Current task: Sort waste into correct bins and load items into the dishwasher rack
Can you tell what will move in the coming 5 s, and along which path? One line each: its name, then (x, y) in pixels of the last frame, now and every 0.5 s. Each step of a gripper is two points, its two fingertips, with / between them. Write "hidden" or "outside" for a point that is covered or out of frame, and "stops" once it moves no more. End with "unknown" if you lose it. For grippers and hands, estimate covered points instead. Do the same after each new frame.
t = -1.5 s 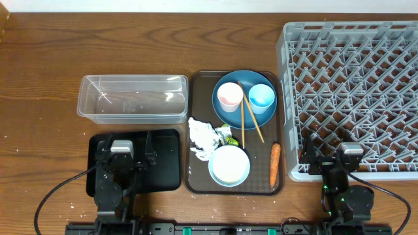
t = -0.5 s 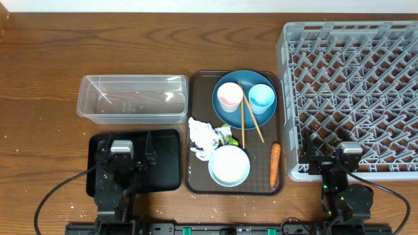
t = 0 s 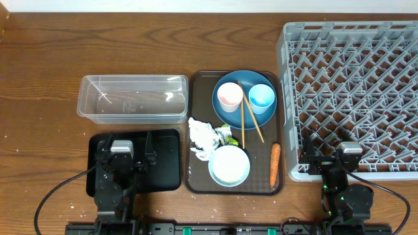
robot's left gripper: (114, 133)/(149, 133) (115, 133)/(149, 133) (115, 133)/(149, 133) (115, 133)/(149, 133) (114, 133)/(149, 133) (115, 133)/(149, 133) (115, 133)/(149, 133) (115, 133)/(149, 133) (114, 133)/(149, 133) (130, 134)/(163, 140) (138, 130)/(171, 129)

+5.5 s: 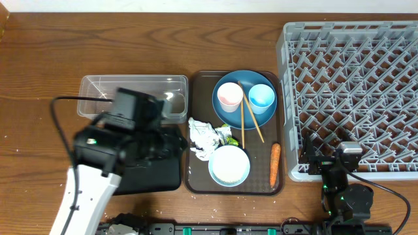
crumpled white napkin: (204, 138) (204, 139) (204, 141) (203, 123) (189, 105) (153, 92) hidden (150, 99) stops
robot's left gripper: (171, 147)/(187, 145) (191, 148)/(209, 147) (198, 151)/(206, 151) (205, 137)/(206, 137) (186, 109)/(187, 109) (154, 94)/(155, 93) (142, 100)/(161, 95) (140, 92)/(162, 86) (143, 95)/(167, 90) (162, 112)/(187, 110) (196, 137)/(216, 141)

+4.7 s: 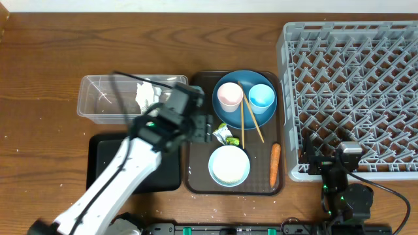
light blue bowl: (229, 166) (237, 169) (246, 173) (250, 174) stops
white rice: (229, 165) (237, 169) (246, 172) (250, 174) stops
robot's left gripper: (187, 124)/(211, 126) (195, 142)/(212, 145) (206, 157)/(223, 162) (211, 151)/(233, 159) (214, 136)/(237, 144) (217, 141)/(231, 145) (218, 133)/(218, 134) (200, 126)/(216, 129) (210, 132)/(226, 135) (216, 138)/(217, 138) (199, 118)/(199, 118)

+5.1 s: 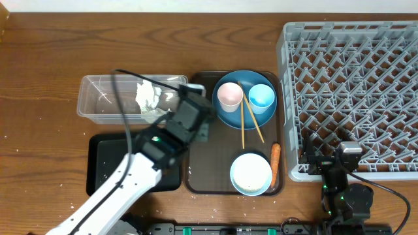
light blue bowl: (251, 174) (251, 174) (251, 174) (251, 174) (251, 174) (240, 171) (224, 165) (220, 162) (220, 162) (219, 162) (217, 160)
white rice: (251, 174) (251, 174) (251, 174) (251, 174) (251, 174) (239, 171) (224, 165) (220, 163) (220, 163) stops
robot's left gripper: (192, 114)/(193, 114) (151, 104)/(154, 104) (155, 105)/(176, 101) (204, 149)/(222, 154) (220, 168)/(237, 174) (203, 162)/(219, 168) (186, 144)/(203, 149) (228, 161)/(244, 167) (233, 172)/(247, 178) (232, 167)/(241, 171) (235, 169)/(236, 170)

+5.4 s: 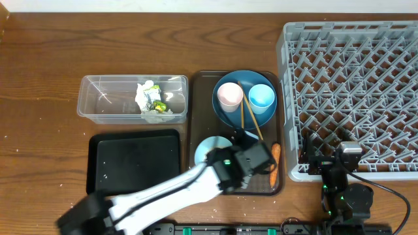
light blue bowl: (215, 157) (178, 150) (140, 148) (140, 149) (139, 146) (139, 140) (140, 140) (140, 140) (145, 137) (149, 135) (163, 137)
white rice: (216, 159) hidden (137, 151) (133, 156) (132, 161) (134, 166) stops
robot's left gripper: (233, 164)/(233, 164) (181, 143)/(182, 143) (153, 140)/(153, 140) (141, 143)/(141, 142) (132, 134)/(132, 133) (132, 133)/(131, 132) (130, 132)/(130, 131) (130, 131)/(130, 131) (130, 131)/(130, 131) (140, 129)/(140, 129) (168, 129)/(168, 129)

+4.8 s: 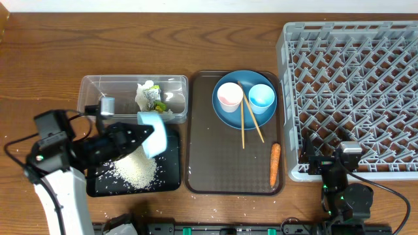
light blue bowl: (152, 134) (179, 143) (212, 150) (218, 151) (221, 151) stops
robot's left gripper: (153, 129)/(153, 129) (192, 140)/(192, 140) (230, 151)/(231, 151) (234, 150)/(237, 151) (233, 143)/(248, 145) (267, 162)/(279, 167) (269, 167)/(284, 173) (265, 166)/(280, 172) (266, 168)/(272, 170) (271, 164)/(277, 166) (212, 157)/(218, 158)

